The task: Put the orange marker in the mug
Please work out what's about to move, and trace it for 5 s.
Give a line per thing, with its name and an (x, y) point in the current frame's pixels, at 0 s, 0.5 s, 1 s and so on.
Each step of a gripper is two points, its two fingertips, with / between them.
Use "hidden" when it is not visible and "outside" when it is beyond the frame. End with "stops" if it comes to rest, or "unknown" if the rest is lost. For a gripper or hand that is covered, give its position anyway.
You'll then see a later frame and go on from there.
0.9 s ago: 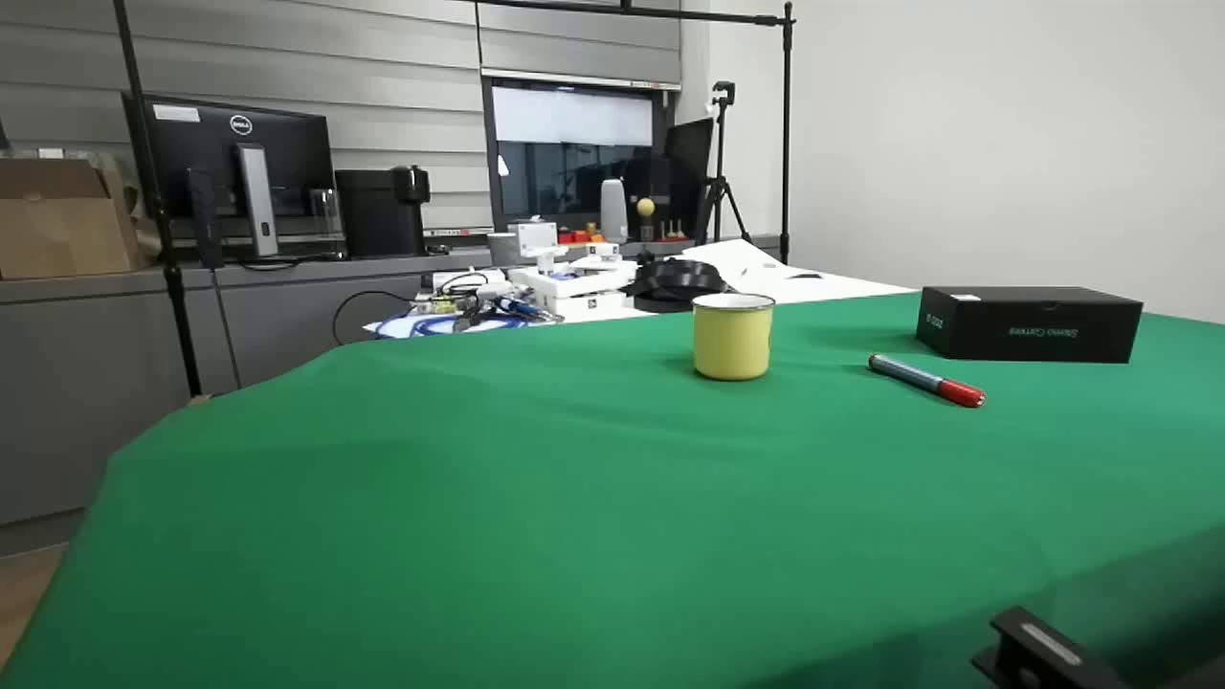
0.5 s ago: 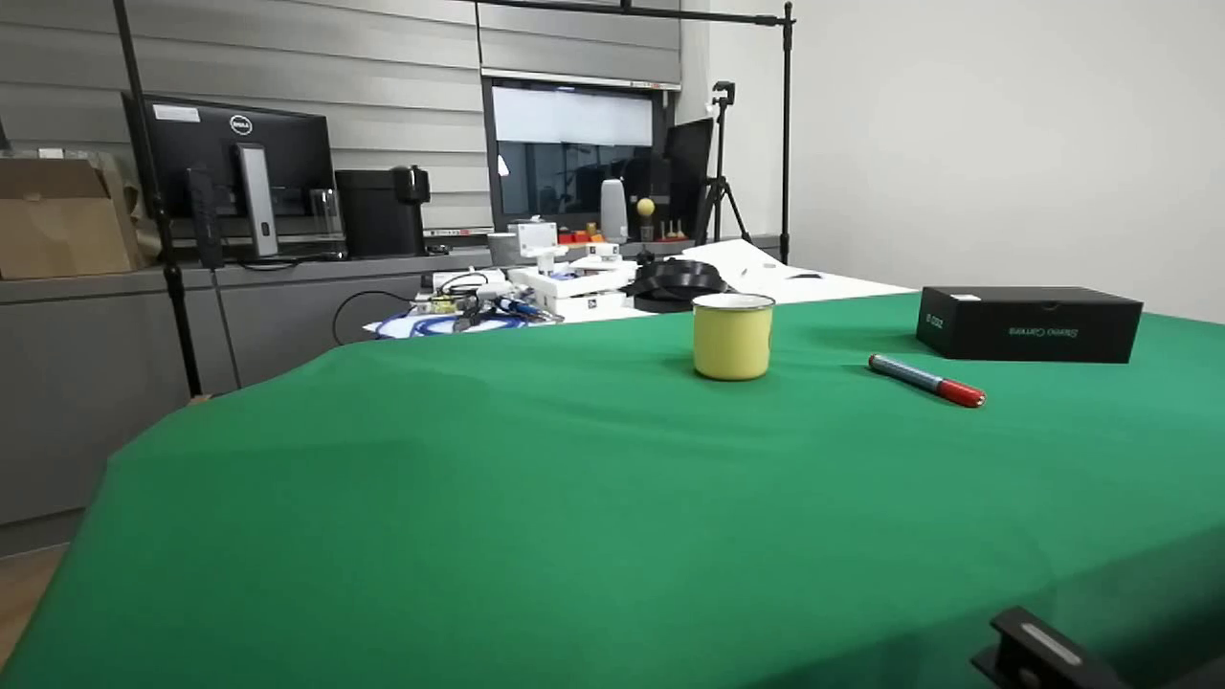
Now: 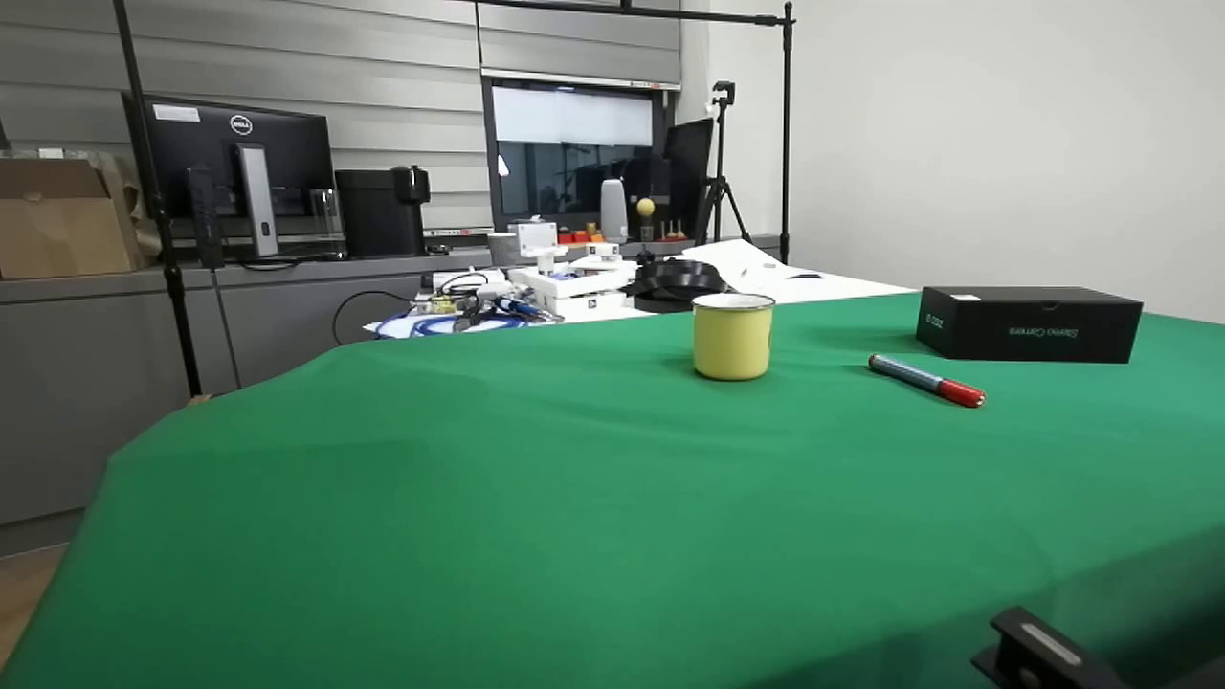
gray marker with orange cap: (928, 381) (928, 381) (928, 381) (928, 381) (928, 381) (928, 381) (928, 381) (928, 381) (932, 380) (939, 378) (953, 354)
gripper: outside outside (990, 94)/(914, 92) (1010, 198)/(933, 205) (1014, 206)/(936, 214) (1026, 288)/(952, 299) (1012, 347)/(945, 361) (994, 363)/(935, 375) (972, 382)/(947, 388) (967, 388)/(952, 391) (977, 356)/(959, 359)

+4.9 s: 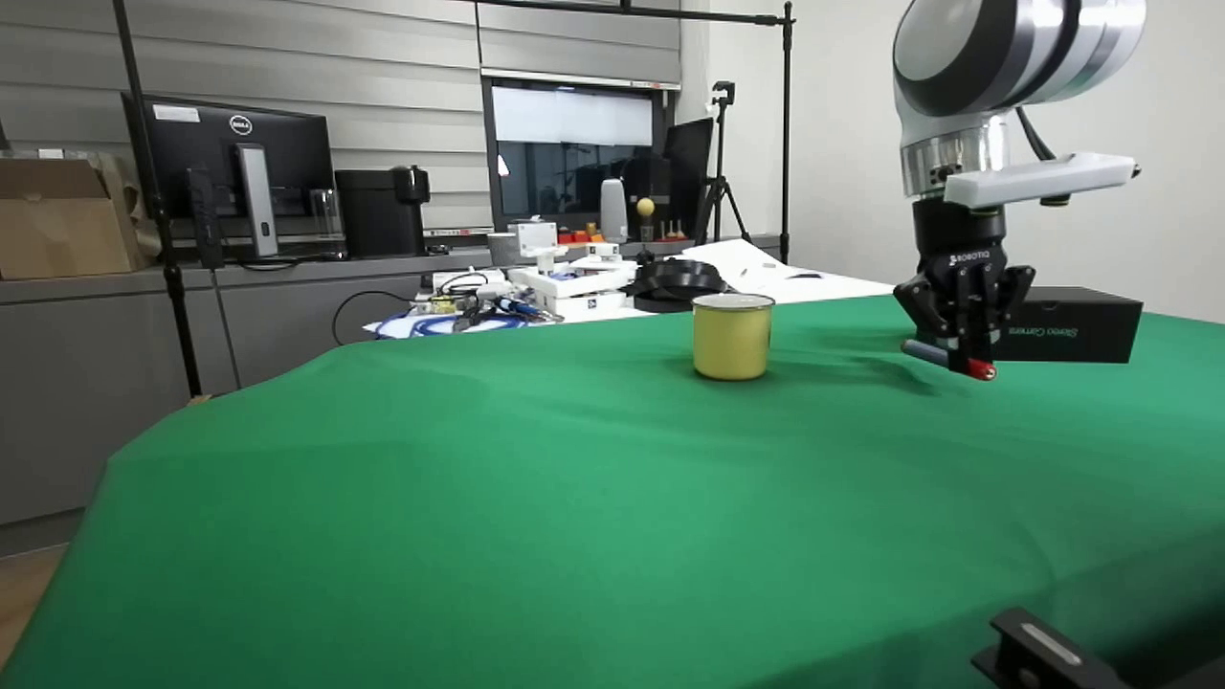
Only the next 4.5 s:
gray marker with orange cap: (949, 360) (970, 320) (938, 302) (932, 299) (912, 271) (861, 216) (798, 198) (761, 215) (746, 255) (735, 304)
gripper: (977, 364)/(959, 368) (1003, 316)/(982, 320) (960, 291)/(938, 294) (952, 290)/(930, 292) (938, 265)/(917, 267) (878, 201)/(858, 202) (811, 176)/(791, 174) (774, 196)/(756, 193) (763, 240)/(745, 237) (759, 256)/(723, 250)

